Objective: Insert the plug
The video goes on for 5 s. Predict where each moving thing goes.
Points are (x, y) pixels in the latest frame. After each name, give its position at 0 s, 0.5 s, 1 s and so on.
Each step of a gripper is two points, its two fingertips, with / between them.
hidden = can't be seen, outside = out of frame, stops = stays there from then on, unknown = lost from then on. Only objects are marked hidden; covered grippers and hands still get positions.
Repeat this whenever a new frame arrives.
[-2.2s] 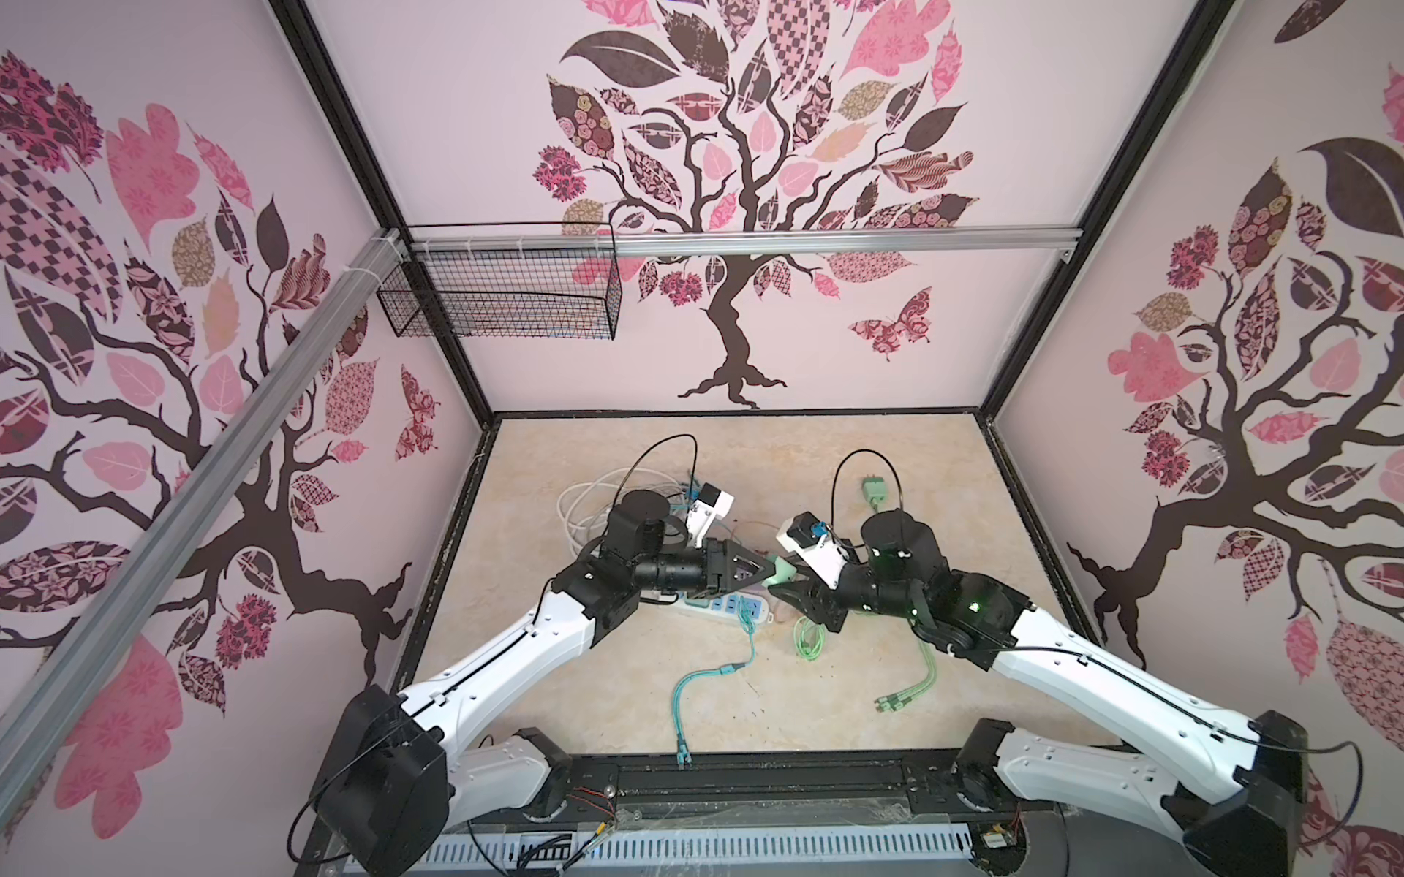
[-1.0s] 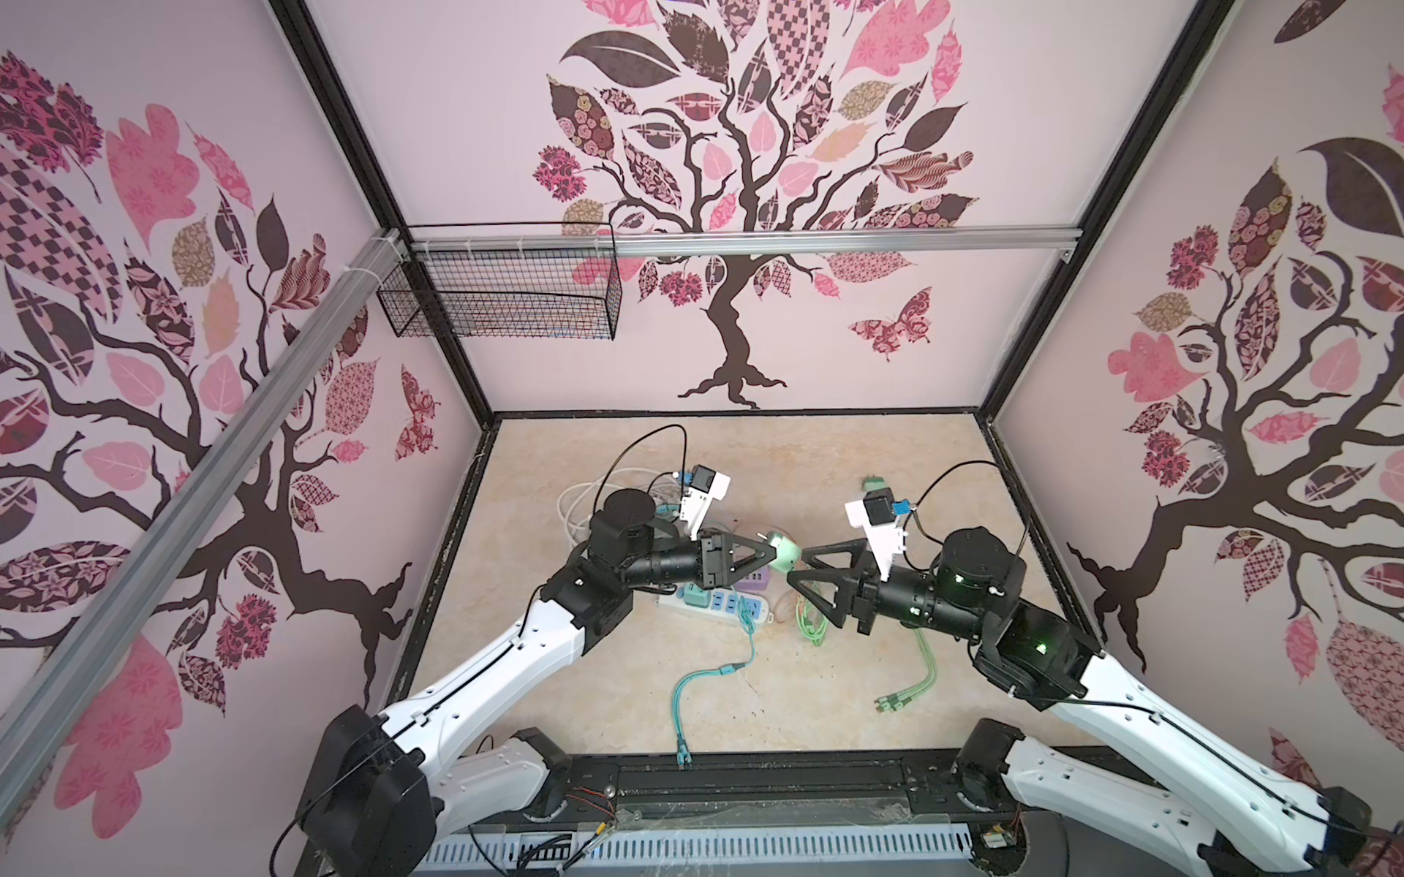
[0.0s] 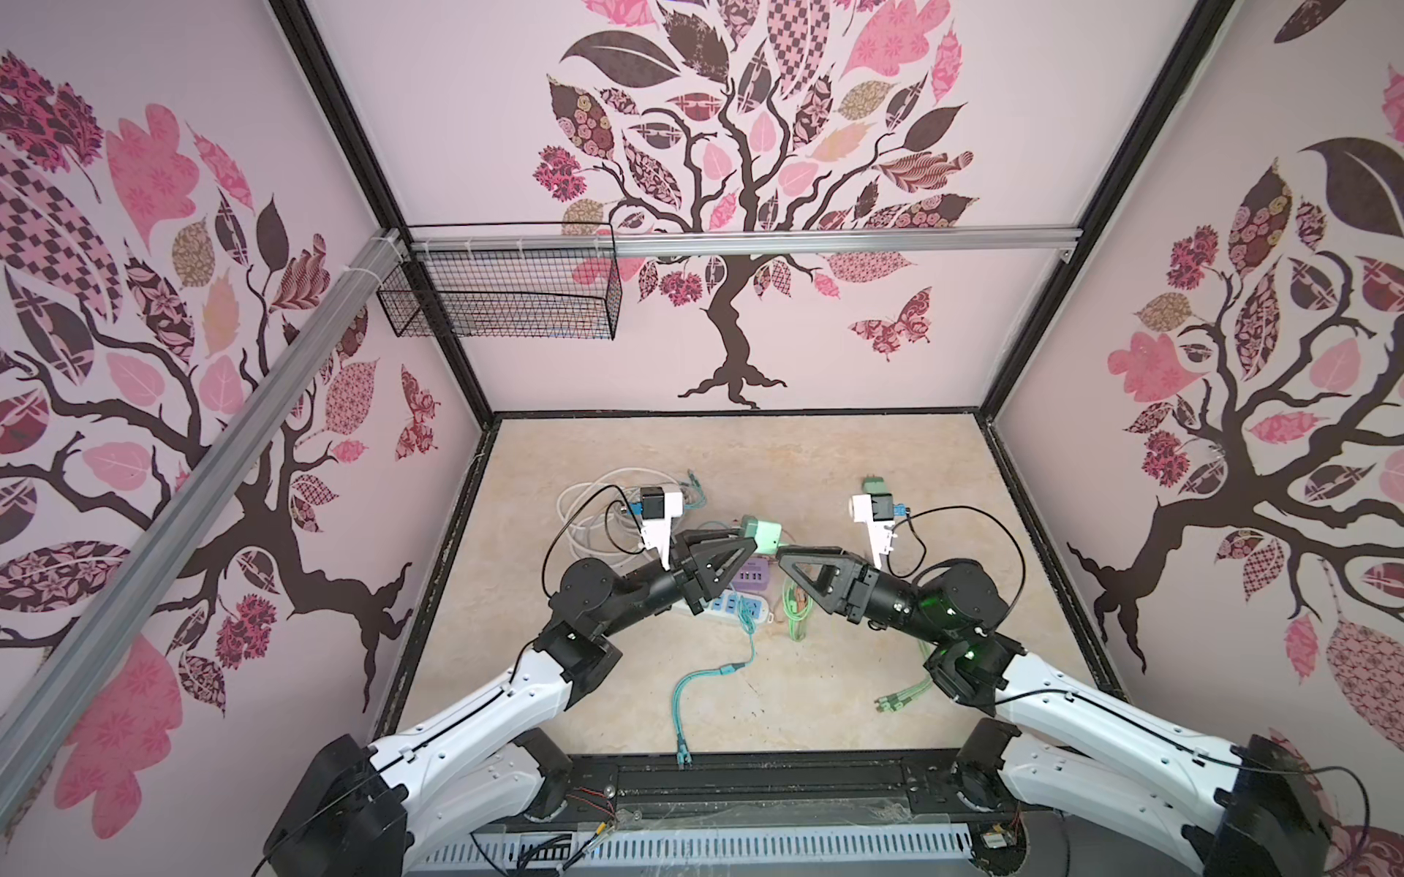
robot's left gripper: (748, 534)/(754, 542) (740, 521)/(748, 529) (749, 523)/(757, 533) (752, 522)/(760, 531) (750, 520)/(757, 529) (751, 521)/(758, 529) (751, 521)/(757, 529) (752, 528)/(757, 535) (735, 531)/(750, 547) (669, 548)/(702, 566) (631, 574)/(664, 571)
robot's right gripper: (781, 558)/(778, 552) (775, 545)/(771, 541) (768, 541)/(763, 538) (769, 535)/(762, 532) (768, 530)/(762, 526) (762, 529)/(758, 523) (763, 526)/(760, 521) (765, 530)/(763, 524) (775, 525)/(776, 520) (776, 530)/(784, 523) (769, 557)/(780, 548)

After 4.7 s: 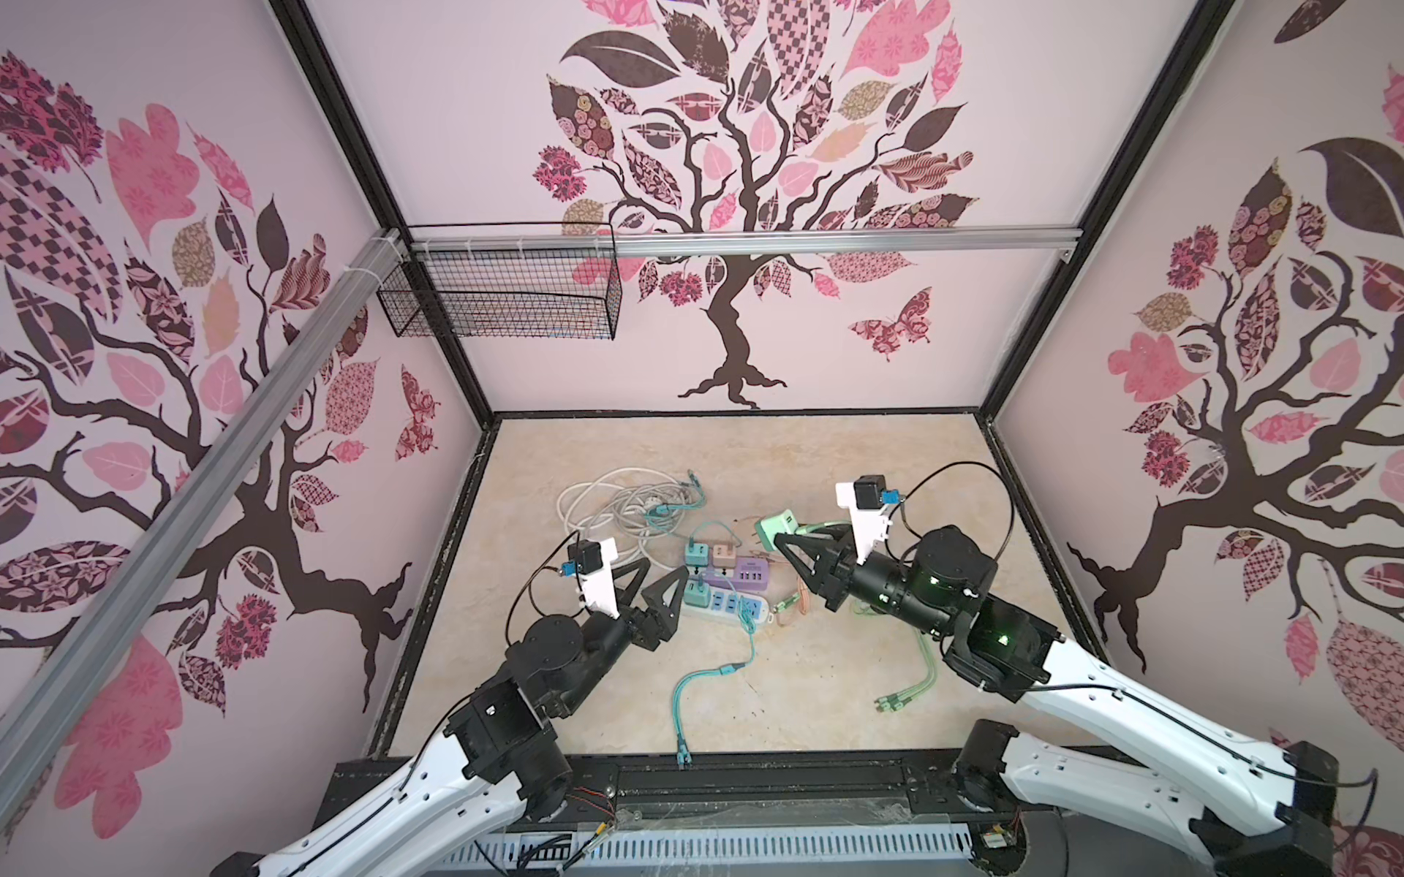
light green plug: (777, 528) (768, 551) (761, 565) (758, 578) (757, 585) hidden hidden hidden hidden hidden hidden
robot's left gripper: (651, 562)/(688, 572) (633, 583)/(663, 578) (629, 587)/(652, 578) (646, 594)/(663, 588) (654, 590)/(668, 586) stops
robot's right gripper: (776, 537)/(786, 529) (762, 564)/(774, 555) (757, 570)/(770, 564) (751, 582)/(764, 578) (750, 590)/(763, 588) (735, 587)/(749, 585) (737, 591)/(751, 591) stops

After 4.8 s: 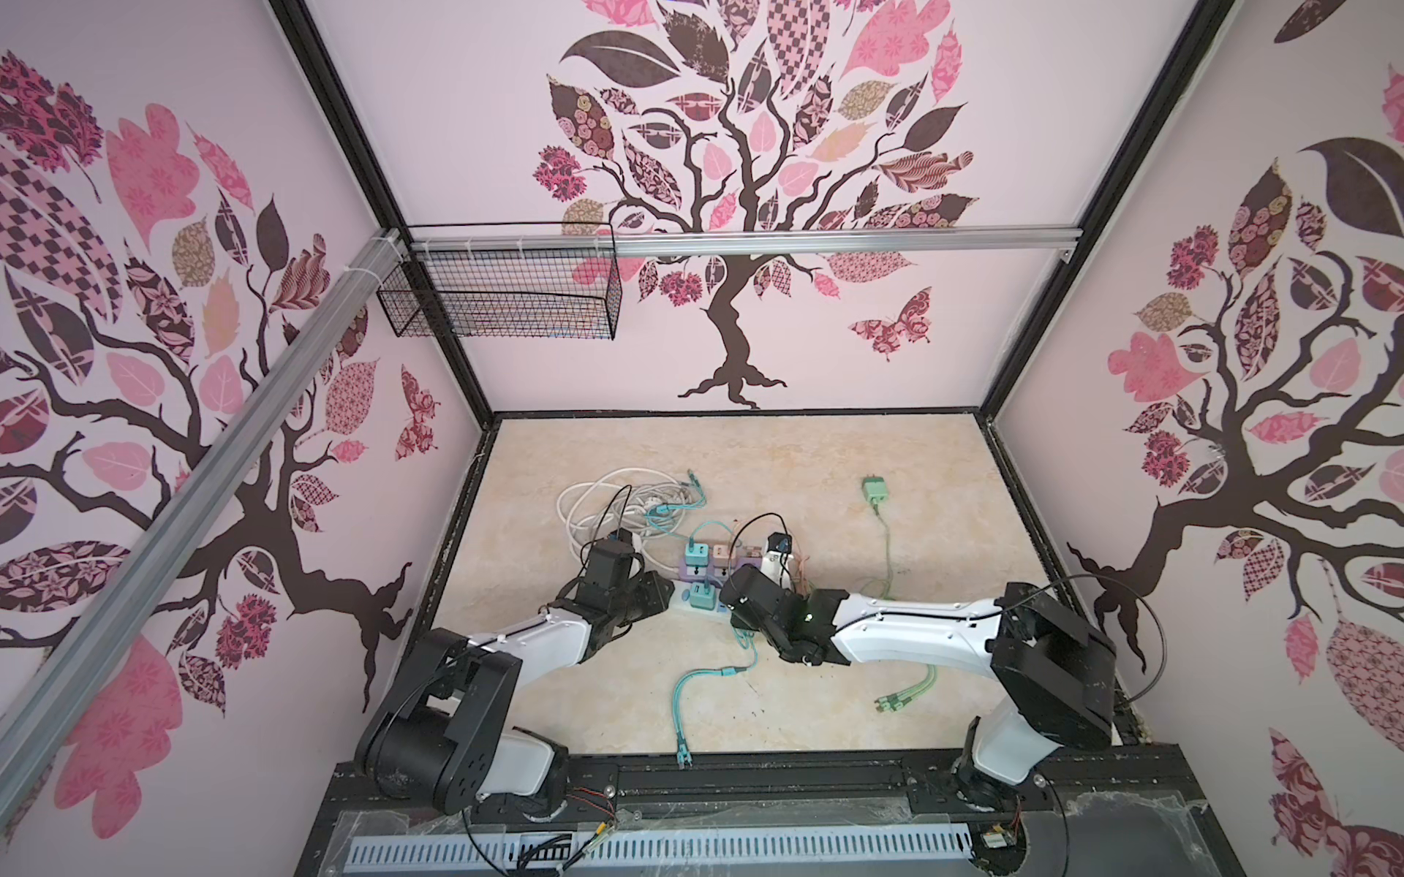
robot's left gripper: (665, 591)/(674, 588) (665, 592)/(674, 588) (665, 592)/(674, 588) (669, 595)/(677, 592) (670, 602)/(678, 599) (674, 608)/(681, 605) (675, 612)/(682, 609) (673, 615)/(679, 613) (669, 619)/(675, 617) (668, 613)/(675, 610) (667, 598)/(674, 596)

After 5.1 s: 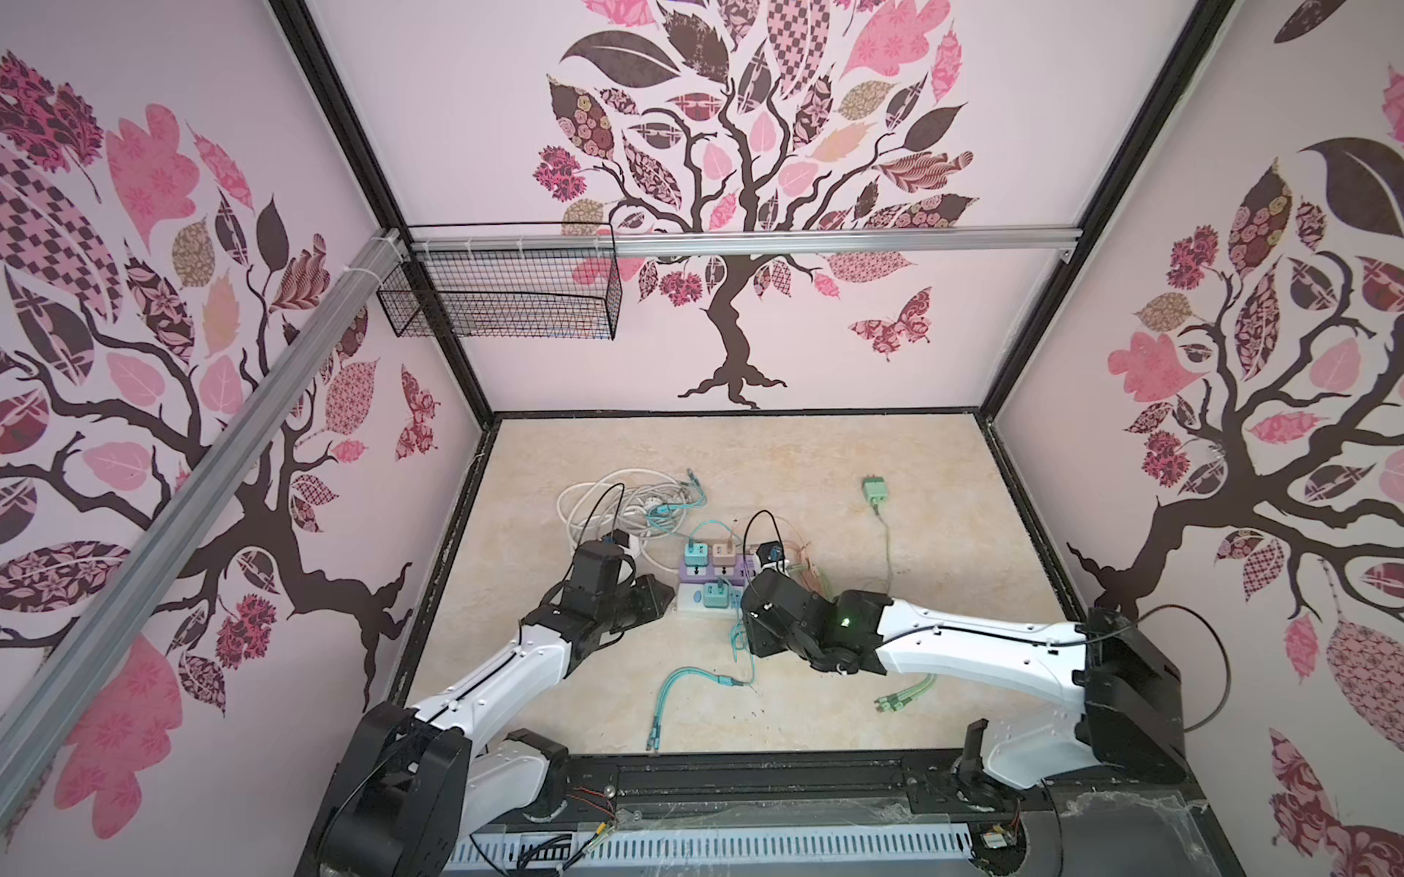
robot's left gripper: (667, 596)/(674, 593) (654, 586)/(664, 583) (643, 593)/(658, 589) stops
robot's right gripper: (744, 620)/(776, 611) (806, 612)/(831, 608) (806, 615)/(825, 614) (799, 627)/(810, 626) (804, 626)/(821, 624) (799, 624)/(806, 623) (801, 621)/(803, 621) (772, 634)/(774, 634) (794, 631)/(814, 630) (839, 611)/(856, 612) (823, 597)/(841, 596)

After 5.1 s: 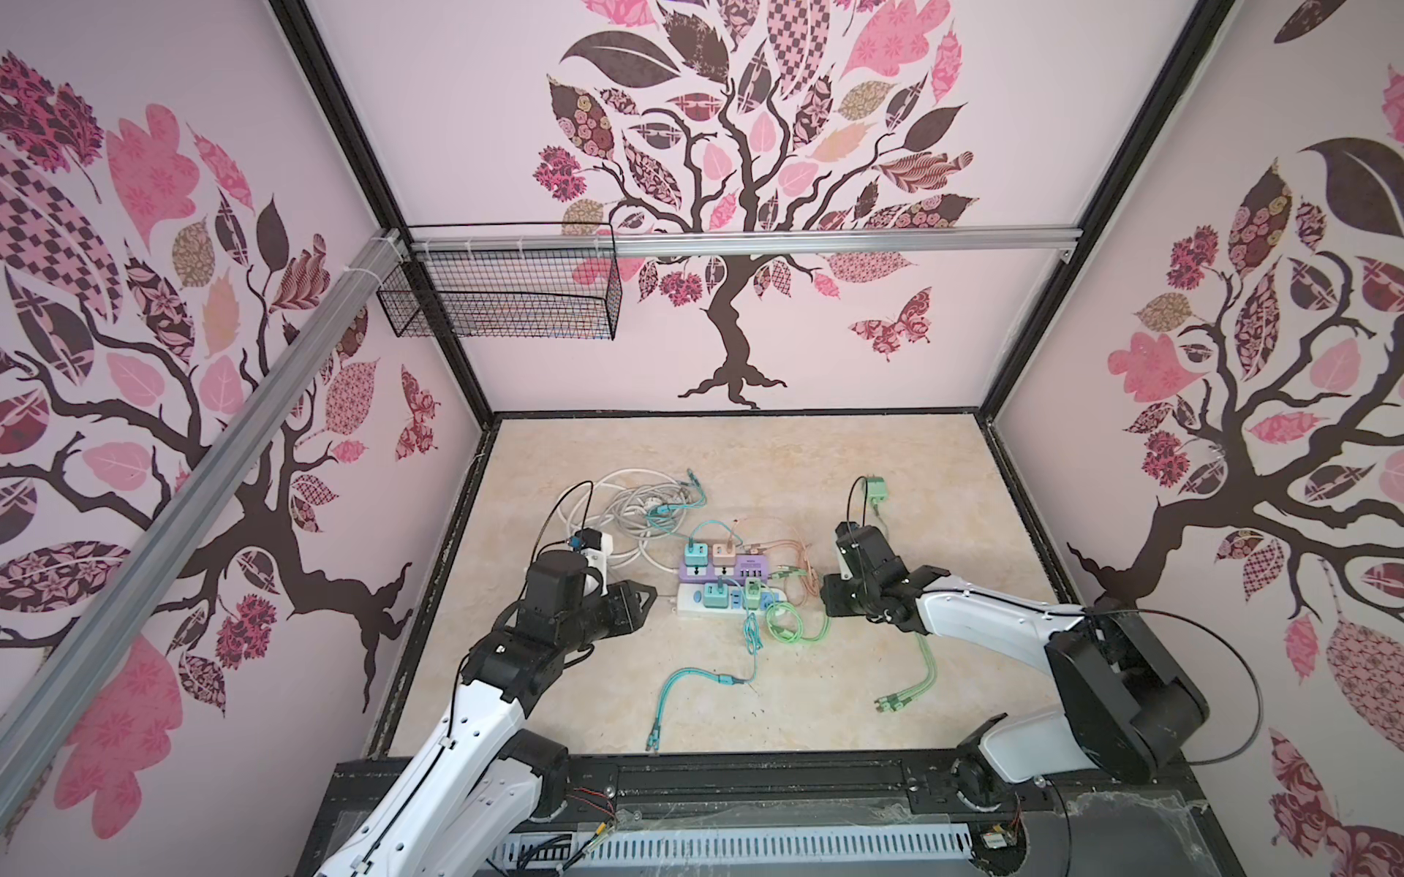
light green cable: (796, 612) (796, 612) (802, 608) (814, 609) (829, 612) (798, 634) (780, 649) stops
robot's right gripper: (822, 594)/(838, 593) (820, 589)/(836, 587) (825, 580)/(830, 580) (850, 567)/(852, 567) (876, 591)/(879, 591) (828, 617)/(831, 616) (799, 632)/(801, 632) (786, 654)/(788, 653) (765, 646)/(782, 643) (809, 597)/(842, 592) (859, 519)/(899, 523)

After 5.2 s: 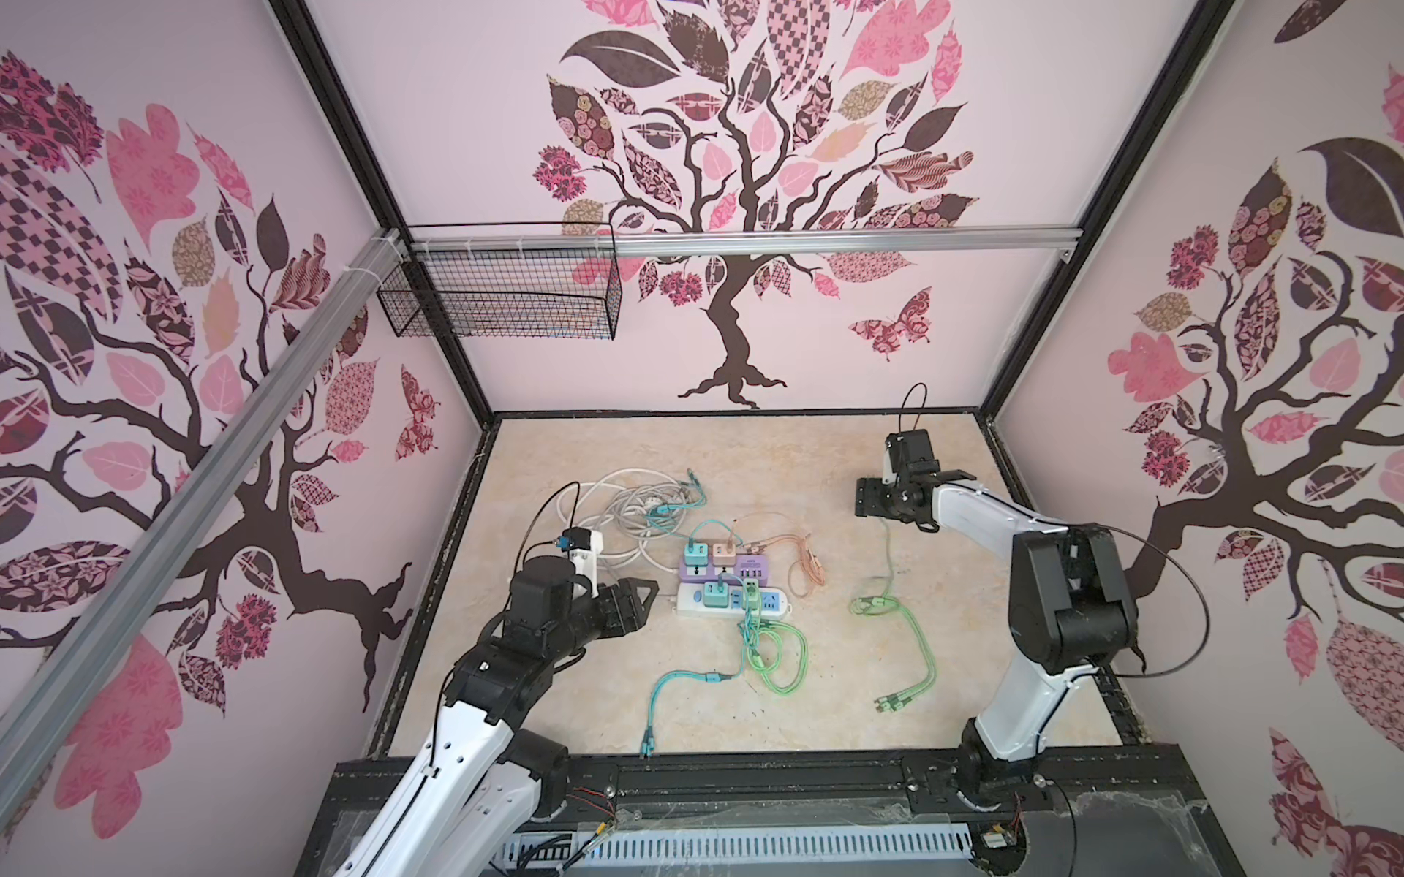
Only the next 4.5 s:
darker green plug: hidden hidden hidden hidden (864, 498) (842, 506) (806, 521) (790, 531) (784, 540) (783, 545)
robot's left gripper: (623, 593)/(657, 587) (620, 592)/(654, 586) (618, 592)/(653, 587) (617, 592)/(652, 586) (619, 598)/(655, 593) (654, 588)/(685, 585) (682, 568)/(709, 564) (725, 552)/(752, 546) (750, 545)/(771, 540) (768, 550)/(783, 546)
robot's right gripper: (858, 500)/(896, 504) (863, 482)/(898, 482) (864, 491)/(893, 490) (867, 490)/(886, 490) (862, 506)/(882, 506) (833, 494)/(852, 493) (803, 523)/(818, 513) (782, 548)/(792, 529) (774, 559)/(783, 538) (772, 565)/(780, 542)

